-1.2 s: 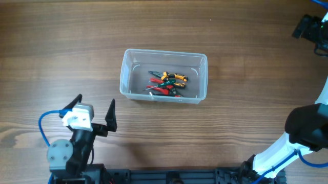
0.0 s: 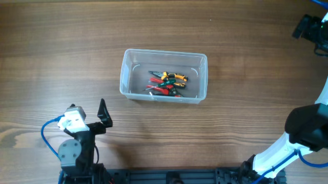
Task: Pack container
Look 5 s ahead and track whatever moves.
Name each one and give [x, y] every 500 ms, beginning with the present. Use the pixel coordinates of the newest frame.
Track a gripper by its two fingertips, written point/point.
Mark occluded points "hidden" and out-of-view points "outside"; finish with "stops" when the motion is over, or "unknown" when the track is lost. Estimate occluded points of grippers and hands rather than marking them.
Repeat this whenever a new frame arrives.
robot's left gripper: [74, 105]/[101, 100] [79, 107]/[104, 102] [82, 106]/[109, 103] stops
robot's right gripper: [296, 34]/[324, 47] [296, 34]/[324, 47] [296, 34]/[324, 47] [297, 34]/[324, 47] [292, 27]/outside [270, 87]/[309, 90] [269, 94]/[307, 97] [245, 88]/[277, 86] [234, 95]/[259, 94] [232, 96]/[257, 96] [232, 96]/[257, 96]

